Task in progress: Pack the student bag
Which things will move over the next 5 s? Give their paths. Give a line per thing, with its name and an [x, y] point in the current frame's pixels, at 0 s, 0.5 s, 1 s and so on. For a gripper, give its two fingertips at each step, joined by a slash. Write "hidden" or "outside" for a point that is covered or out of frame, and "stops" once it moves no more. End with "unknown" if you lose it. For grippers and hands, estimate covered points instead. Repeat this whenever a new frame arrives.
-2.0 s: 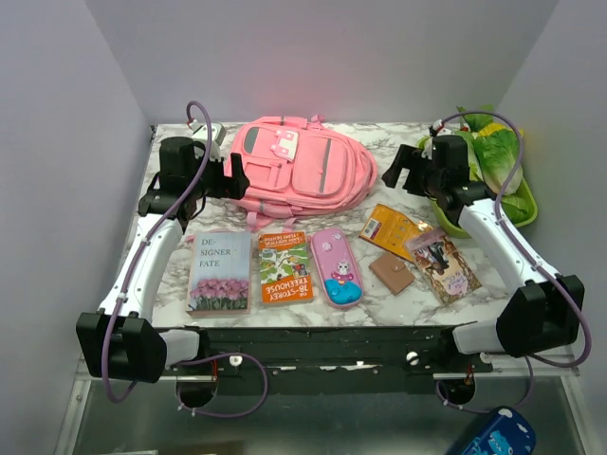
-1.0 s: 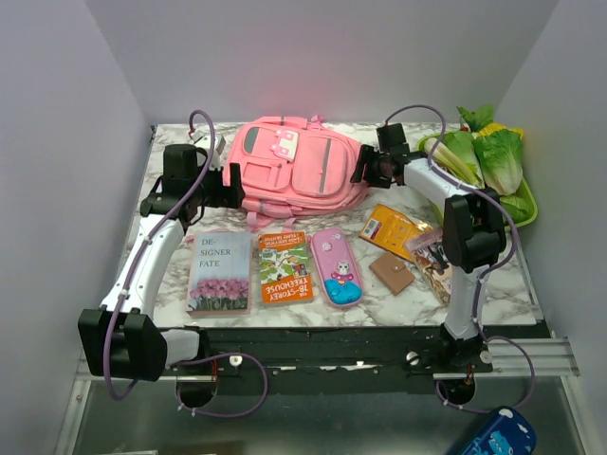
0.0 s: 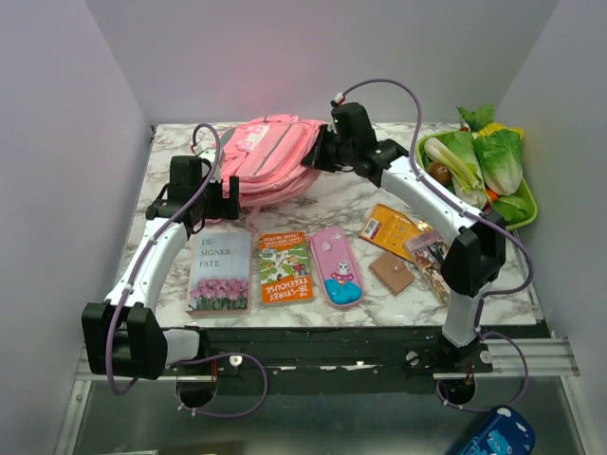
pink backpack: [269, 161] [270, 194] [285, 214] [285, 217] [285, 219] [284, 219] [282, 217] [274, 215] [271, 227] [269, 230] [268, 232]
Designer Fate book with pink flowers: [220, 272] [219, 273] [217, 272] [217, 272] [217, 272] [217, 272] [217, 272] [215, 274] [208, 286] stops
robot's left gripper: [209, 204]/[238, 208] [197, 220]/[227, 226] [192, 214]/[222, 220] [192, 191]/[223, 199] [240, 201]/[265, 219] [276, 220]/[292, 247] [278, 220]/[287, 239] [272, 233]/[273, 235] [265, 236]/[266, 237] stops
robot's right gripper: [302, 164]/[302, 164] [306, 228]/[306, 228] [267, 264]/[279, 260] [271, 252]/[286, 243] [319, 204]/[329, 204] [336, 213]/[346, 214] [337, 215]/[348, 216] [331, 203]/[342, 202] [324, 225]/[334, 211] [315, 221]/[323, 205] [307, 222]/[313, 205]

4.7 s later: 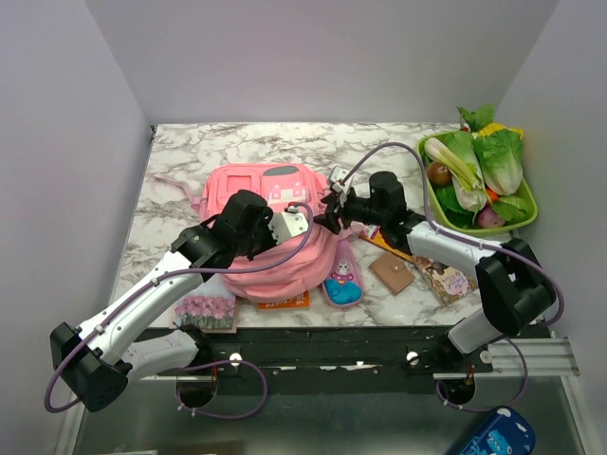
pink backpack: [269, 230] [267, 232] [263, 234] [259, 235] [259, 233] [259, 233] [258, 233] [254, 233] [260, 231] [269, 227] [271, 226]
robot's right gripper: [312, 219]/[320, 202] [306, 227]/[310, 208] [300, 238]/[301, 219] [297, 233]/[297, 229] [308, 238]/[309, 233] [307, 229]/[311, 215] [299, 233]/[300, 220] [298, 229]/[298, 228] [306, 229]/[306, 229] [308, 236]/[308, 236] [306, 247]/[306, 247]

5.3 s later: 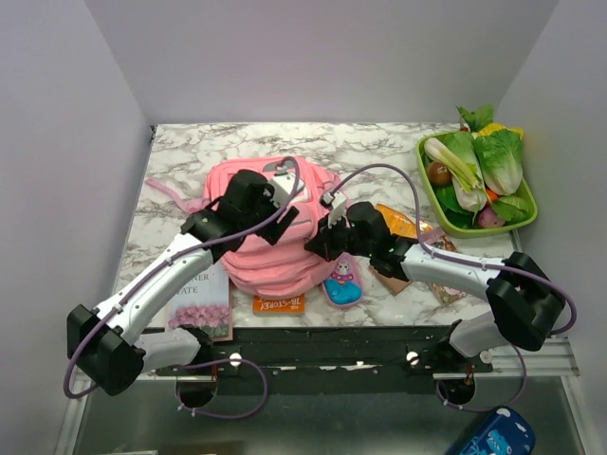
pink backpack: [271, 226] [271, 224] [272, 221] [279, 217] [284, 216] stops
robot's left gripper: [266, 208]/[285, 227] [201, 216]/[220, 233] [217, 229]/[231, 245] [235, 236]/[249, 250] [246, 241]/[259, 252] [253, 238]/[266, 248] [249, 217]/[264, 230] [277, 220]/[289, 238] [287, 218]/[301, 239] [295, 223]/[307, 246] [293, 221]/[304, 241]
robot's right gripper: [306, 245]/[306, 245] [310, 238]/[310, 238] [311, 236]/[311, 236] [302, 244]/[302, 244] [289, 253]/[289, 253] [271, 255]/[271, 255] [274, 254]/[281, 247] [317, 246]/[325, 244] [325, 249]/[330, 247] stops

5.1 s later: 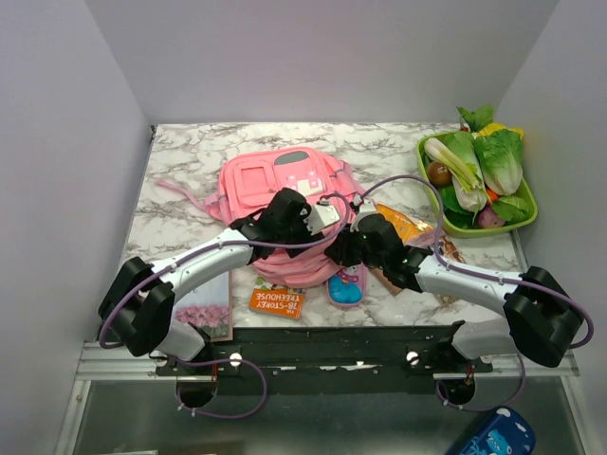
brown wallet: [392, 273] [392, 273] [392, 273] [392, 273] [392, 273] [391, 271] [390, 279] [390, 300] [390, 300] [388, 299] [385, 292]
robot's left gripper: [295, 224]/[305, 243] [295, 219]/[295, 219] stops
robot's right gripper: [325, 251]/[328, 251] [325, 252]/[328, 251] [358, 262]/[380, 272] [391, 275]/[408, 293] [399, 282]/[412, 295] [403, 285]/[403, 285] [407, 248]/[407, 248] [382, 222]/[393, 228] [397, 284]/[413, 294] [401, 291]/[414, 300] [402, 295]/[402, 295]

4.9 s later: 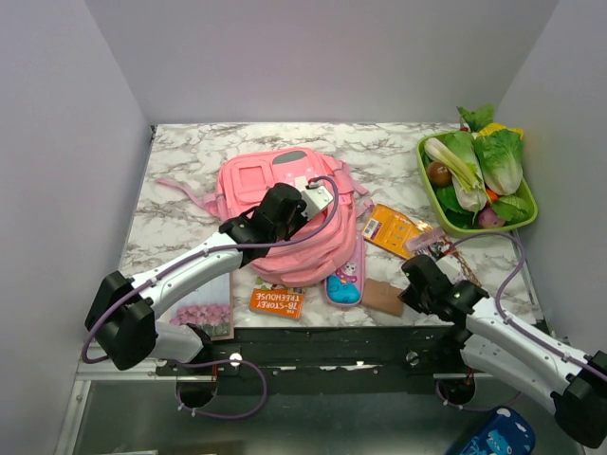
brown wallet: [383, 297] [388, 277] [370, 248] [345, 212] [335, 211] [325, 214] [314, 216] [305, 217] [307, 218] stops
robot's left gripper: [292, 216]/[292, 216] [292, 216]/[292, 216] [291, 215]/[291, 215] [291, 215]/[291, 215] [291, 215]/[291, 215] [279, 200]/[279, 200] [280, 203]/[280, 203] [283, 200]/[283, 200] [285, 203]/[285, 203] stops
robot's right gripper: [403, 295]/[404, 296] [400, 263]/[400, 263] [385, 212]/[385, 212] [357, 197]/[357, 197] [341, 192]/[341, 192] [332, 201]/[332, 201] [320, 197]/[320, 197] [317, 202]/[317, 202] [323, 203]/[323, 203] [317, 188]/[319, 190] [339, 175]/[353, 201]

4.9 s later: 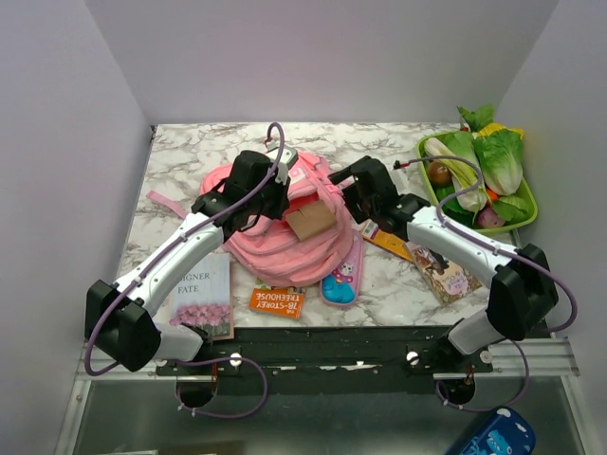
pink backpack: [278, 217] [278, 217] [277, 217] [277, 217] [276, 217] [272, 216] [263, 212] [274, 221] [275, 224] [271, 222] [270, 221]
brown wallet: [310, 219] [310, 219] [308, 220] [306, 221] [305, 221] [299, 217] [289, 210] hidden hidden hidden hidden
robot's left gripper: [288, 204]/[288, 204] [288, 203]/[288, 203] [287, 204]/[287, 204] [287, 206]/[287, 206] [287, 206]/[287, 206] [287, 206]/[287, 206] [280, 203]/[280, 203] [288, 205]/[288, 205] [291, 203]/[297, 208] [260, 168]/[279, 181] [210, 174]/[231, 182]
robot's right gripper: [333, 176]/[348, 202] [344, 205]/[361, 228] [333, 217]/[346, 234] [339, 207]/[348, 221] [347, 227]/[347, 227] [324, 224]/[324, 224] [307, 211]/[307, 211] [296, 202]/[296, 202] [308, 209]/[324, 214] [288, 220]/[310, 219] [263, 263]/[277, 260]

